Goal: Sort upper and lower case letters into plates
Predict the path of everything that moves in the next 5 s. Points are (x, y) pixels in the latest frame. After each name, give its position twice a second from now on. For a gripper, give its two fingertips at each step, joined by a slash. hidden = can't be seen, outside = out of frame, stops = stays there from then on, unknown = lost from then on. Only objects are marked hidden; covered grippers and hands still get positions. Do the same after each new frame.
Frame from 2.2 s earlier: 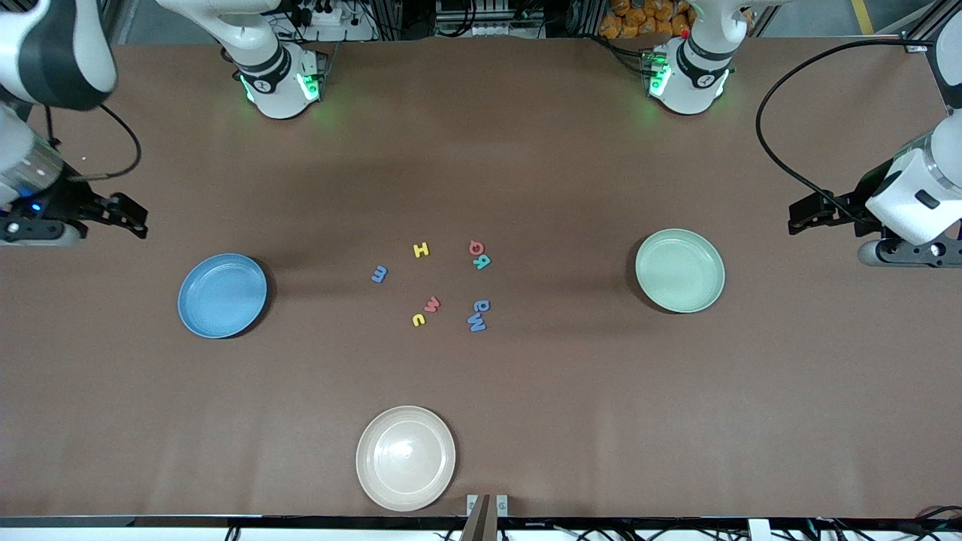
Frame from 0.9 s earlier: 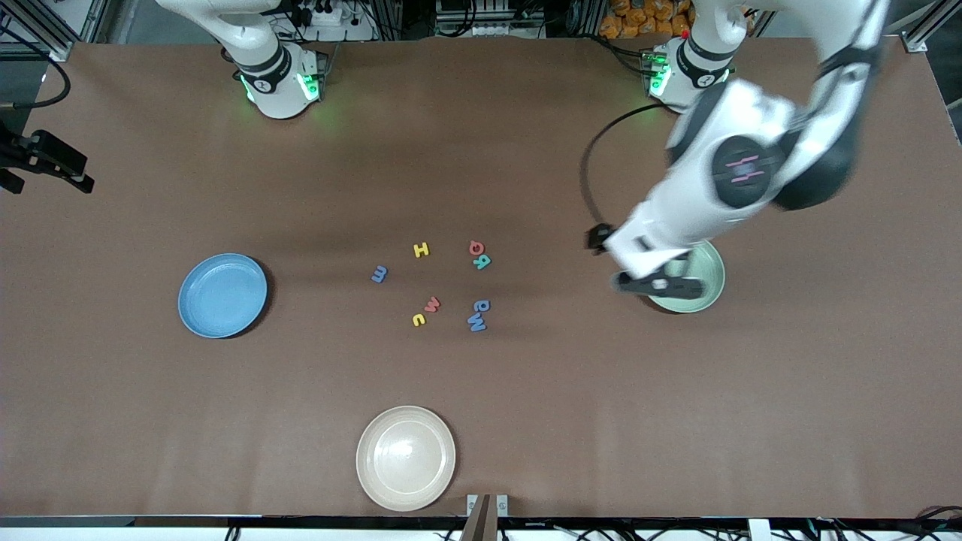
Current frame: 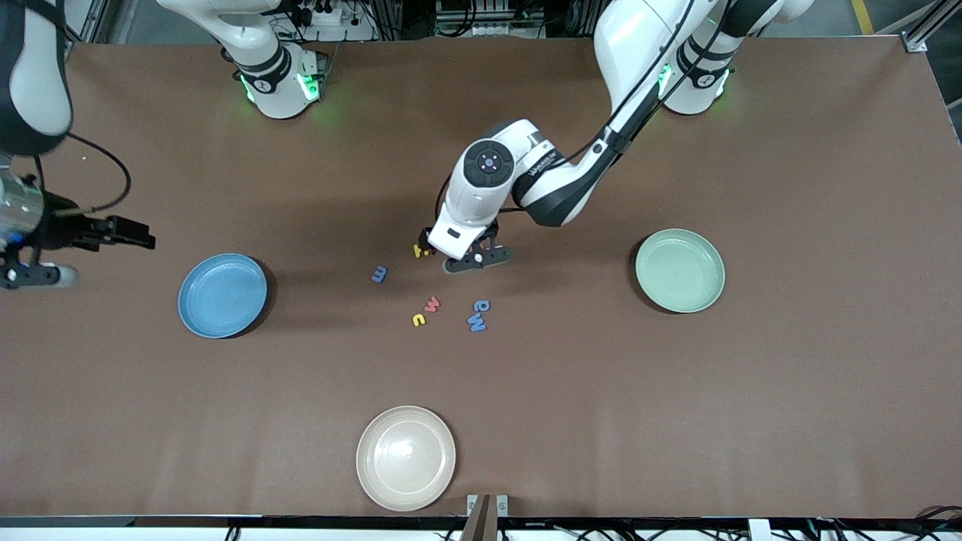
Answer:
robot's left gripper: (432, 251)/(471, 242) (408, 253)/(444, 242) (407, 257)/(441, 243) (406, 257)/(439, 244) (407, 259)/(438, 247) (412, 258)/(433, 250) (413, 258)/(431, 250) (414, 257)/(427, 252) (415, 257)/(428, 252) (417, 259)/(430, 254) (441, 273)/(455, 267)
robot's right gripper: (104, 247)/(154, 245) (148, 280)/(192, 278) (173, 298)/(213, 296) (179, 298)/(220, 296) (181, 299)/(221, 297) (181, 299)/(221, 297) (182, 299)/(221, 297) (182, 299)/(222, 297) (186, 300)/(226, 297) (191, 302)/(232, 298) (214, 302)/(254, 301)

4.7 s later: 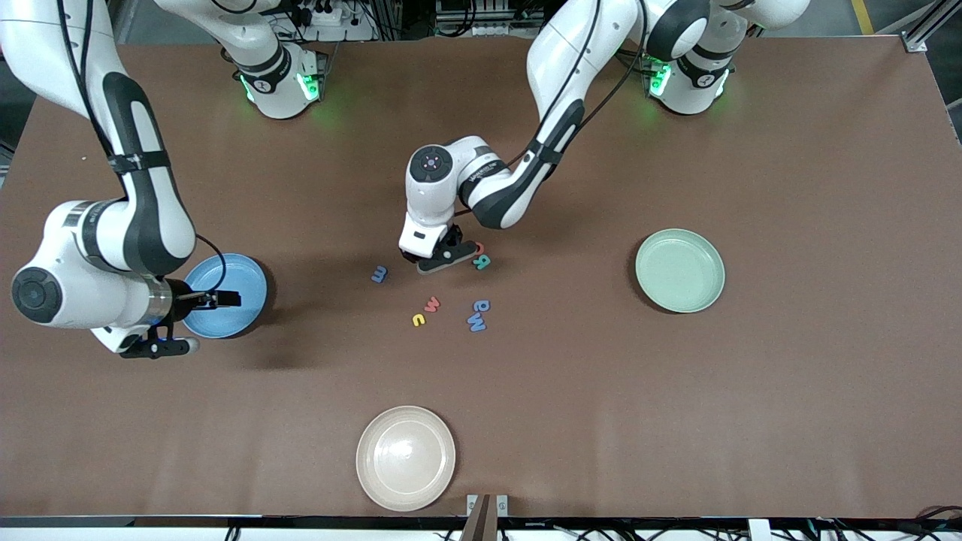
robot's left gripper: (424, 263)/(437, 258) (456, 272)/(471, 268) (523, 270)/(539, 268) (607, 260)/(623, 263) (661, 261)/(676, 266) (626, 257)/(666, 265) (522, 248)/(563, 242) (474, 279)/(508, 260) (463, 280)/(493, 261) (469, 273)/(497, 255) (472, 272)/(494, 257)
robot's right gripper: (199, 304)/(239, 301) (226, 302)/(266, 303) (286, 281)/(324, 291) (362, 261)/(395, 278) (362, 263)/(394, 281) (363, 266)/(395, 283) (376, 275)/(391, 282) (376, 280)/(386, 284) (276, 306)/(287, 309) (202, 303)/(218, 306) (198, 304)/(239, 310)

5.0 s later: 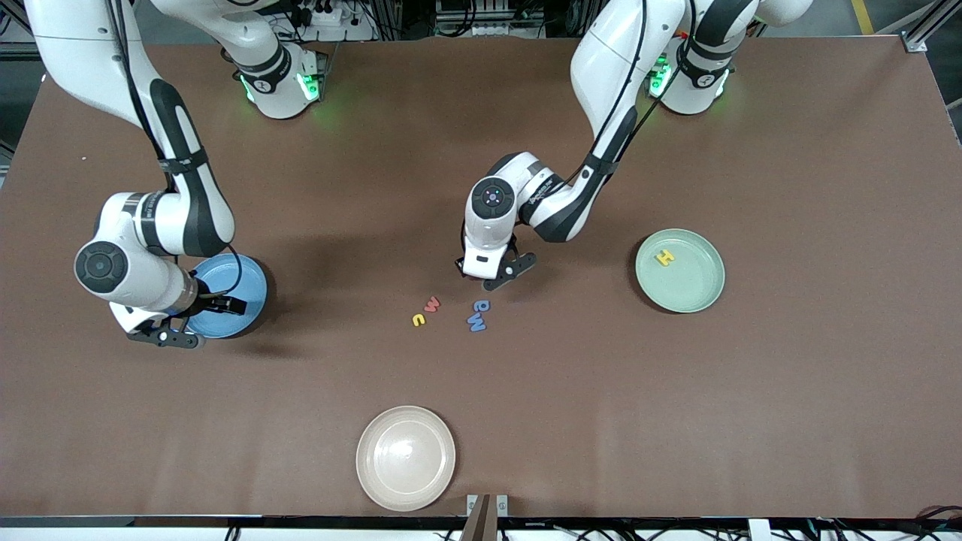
robot's left gripper: (472, 272)/(494, 257) (474, 269)/(487, 261) (485, 272)/(497, 264) (533, 268)/(548, 261) (613, 264)/(629, 261) (664, 262)/(686, 263) (644, 260)/(685, 261) (564, 264)/(604, 257) (505, 254)/(543, 245) (461, 254)/(497, 243) (457, 250)/(491, 237)
robot's right gripper: (198, 304)/(239, 310) (234, 314)/(275, 322) (311, 314)/(349, 328) (370, 306)/(406, 322) (409, 295)/(442, 312) (408, 297)/(442, 314) (418, 295)/(448, 310) (435, 305)/(445, 309) (410, 316)/(420, 320) (293, 316)/(305, 317) (235, 300)/(247, 299)

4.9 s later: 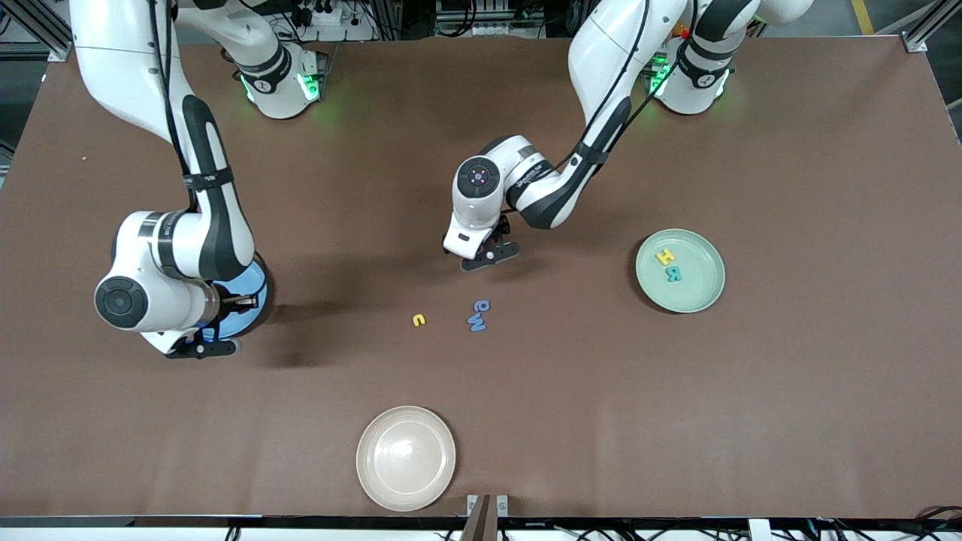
robot's left gripper: (457, 251)/(492, 239) (461, 248)/(482, 241) (464, 248)/(478, 242) (467, 247)/(475, 244) (468, 247)/(474, 245) (476, 254)/(483, 251) (510, 253)/(516, 251) (582, 255)/(589, 254) (674, 250)/(681, 250) (669, 248)/(694, 253) (594, 255)/(635, 253)
robot's right gripper: (238, 303)/(250, 303) (228, 298)/(249, 295) (246, 314)/(287, 305) (303, 328)/(343, 310) (327, 342)/(365, 322) (353, 339)/(390, 320) (372, 335)/(407, 315) (410, 321)/(445, 302) (410, 321)/(445, 302) (401, 325)/(436, 307) (407, 327)/(428, 316)

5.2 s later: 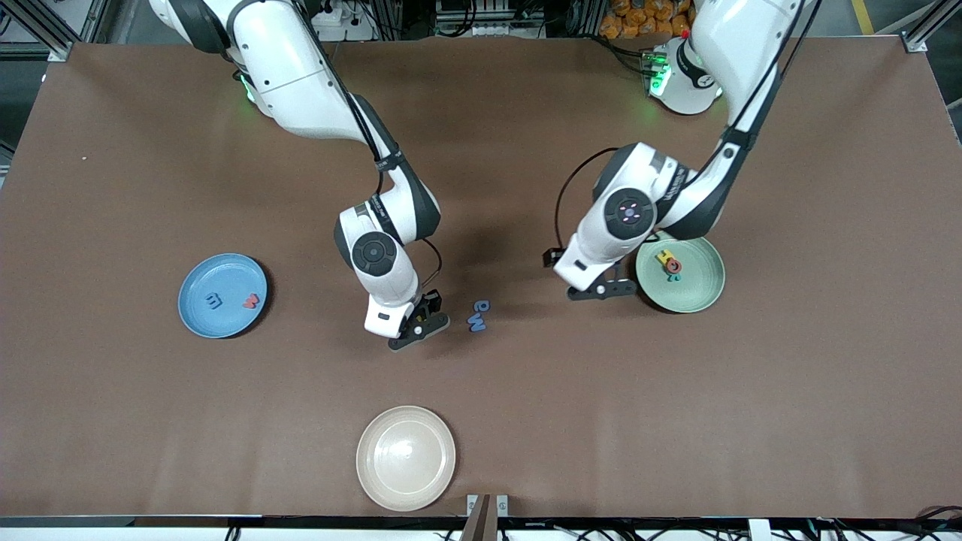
robot's left gripper: (556, 265)/(597, 261) (510, 296)/(550, 296) (492, 306)/(531, 323) (477, 312)/(504, 341) (472, 311)/(496, 341) (462, 305)/(485, 334) (460, 310)/(484, 339) (460, 314)/(480, 337) (465, 315)/(481, 334) stops
robot's right gripper: (412, 326)/(424, 319) (379, 333)/(390, 329) (268, 314)/(279, 309) (215, 298)/(229, 292) (197, 302)/(236, 287) (197, 302)/(238, 287) stops

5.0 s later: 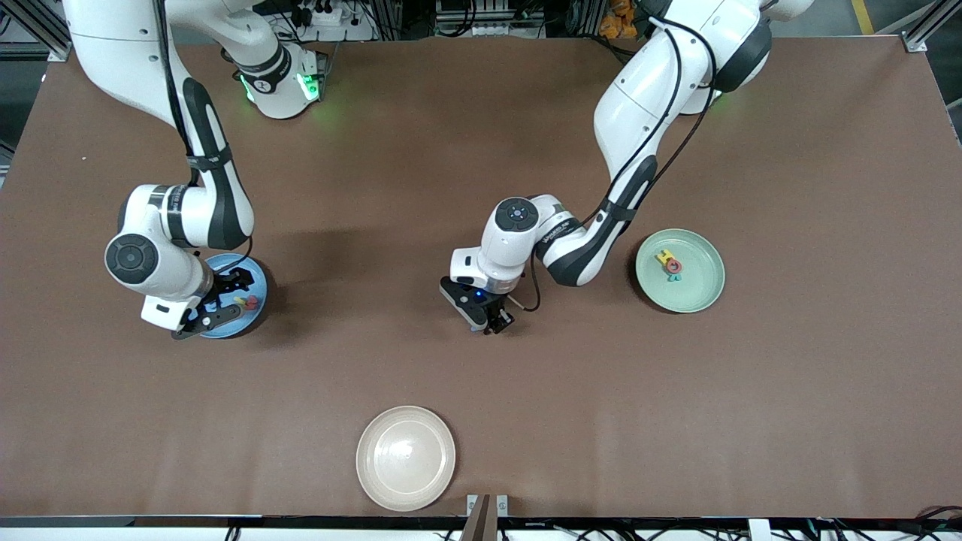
robot's left gripper: (471, 315)/(486, 331) (472, 317)/(485, 331) (472, 318)/(485, 331) (476, 317)/(488, 330) (497, 326)/(509, 338) (519, 326)/(531, 340) (552, 316)/(564, 330) (611, 283)/(624, 297) (677, 255)/(691, 267) (691, 250)/(704, 263) (677, 252)/(711, 273)
robot's right gripper: (204, 303)/(244, 287) (205, 304)/(245, 287) (209, 307)/(249, 290) (225, 311)/(265, 294) (238, 311)/(278, 294) (278, 306)/(317, 292) (352, 302)/(391, 290) (431, 302)/(470, 292) (460, 306)/(499, 297) stops

